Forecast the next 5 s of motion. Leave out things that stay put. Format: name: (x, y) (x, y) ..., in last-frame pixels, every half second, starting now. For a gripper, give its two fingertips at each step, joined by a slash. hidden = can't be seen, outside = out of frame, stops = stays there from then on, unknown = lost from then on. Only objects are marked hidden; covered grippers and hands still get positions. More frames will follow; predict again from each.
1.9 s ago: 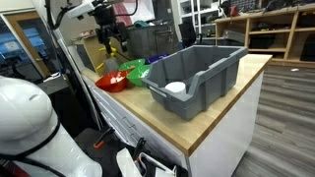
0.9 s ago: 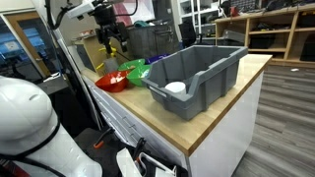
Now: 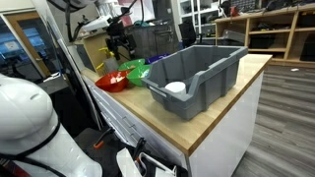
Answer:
red plastic bowl: (114, 81) (114, 81) (114, 81) (114, 81) (114, 81) (114, 81) (114, 81) (114, 80) (115, 80) (113, 80) (108, 78)
gripper: (133, 59)/(119, 60) (128, 67)/(116, 66) (124, 70)/(112, 70) (124, 71)/(112, 71) (125, 71)/(114, 71) (123, 77)/(114, 75) (127, 80)/(120, 78) (126, 86)/(122, 84) (124, 84)/(123, 84) (119, 83)/(118, 82) (113, 76)/(112, 75)

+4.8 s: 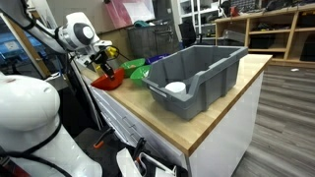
red plastic bowl: (109, 80) (107, 75) (107, 68) (108, 60) (112, 51) (117, 41) (121, 37) (130, 29) (140, 22) (151, 17) (164, 12)
gripper: (114, 80)/(113, 79) (113, 71)/(112, 71) (114, 67)/(113, 66) (113, 58)/(112, 58) (118, 43)/(117, 42) (121, 35)/(120, 34) (127, 30)/(126, 29) (138, 18)/(137, 18) (148, 10)/(147, 10) (160, 1)/(158, 1) outside

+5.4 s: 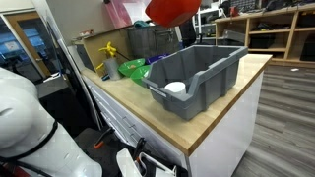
red plastic bowl: (173, 8) (187, 5) (192, 4) (193, 5) (195, 4) (194, 5) (191, 7) (197, 5) (205, 16) (207, 53) (207, 68)

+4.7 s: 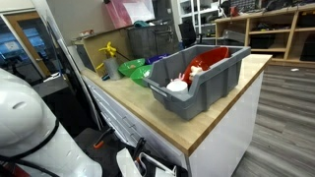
gripper: outside outside outside/(170, 10) (174, 2)/(161, 15) (174, 2)/(161, 15) (174, 2)/(161, 15) (181, 1)/(167, 15) (204, 9)/(187, 21) (223, 10)/(201, 24) (237, 22)/(214, 35) (237, 35)/(214, 45)

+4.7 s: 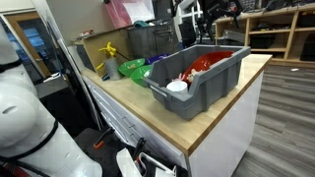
red plastic bowl: (207, 69) (207, 69) (207, 69) (207, 69) (207, 69) (205, 71) (201, 73) (199, 71) (202, 62) (203, 41) (204, 27)
white and tan plush toy: (197, 76) (197, 76) (197, 76) (197, 76) (197, 76) (195, 77) (193, 77) (193, 78) (196, 72) (199, 53) (201, 41)
small pink toy: (178, 80) (178, 80) (178, 80) (178, 80) (178, 80) (177, 79) (173, 80) (165, 84) (165, 86) (167, 85) (167, 85)
gripper: (238, 27)/(214, 39) (237, 37)/(213, 46) (237, 42)/(213, 51) (240, 43)/(215, 52) (236, 50)/(213, 58) (236, 56)/(215, 62) (232, 60)/(224, 63) (228, 59)/(227, 60) (227, 45)/(226, 45) (224, 18)/(223, 18) outside

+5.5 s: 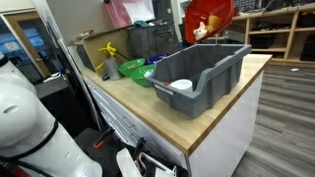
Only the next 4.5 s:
red plastic bowl: (209, 18) (202, 20) (198, 24) (195, 28) (193, 36) (191, 43) (191, 42) (194, 35) (200, 27) (203, 21)
white and tan plush toy: (206, 29) (200, 32) (196, 38) (193, 44) (188, 51) (182, 59) (181, 58) (186, 50) (193, 41) (198, 32)
gripper: outside outside outside outside outside (206, 8)/(205, 9) (202, 16)/(201, 17) (205, 1)/(204, 2) outside outside

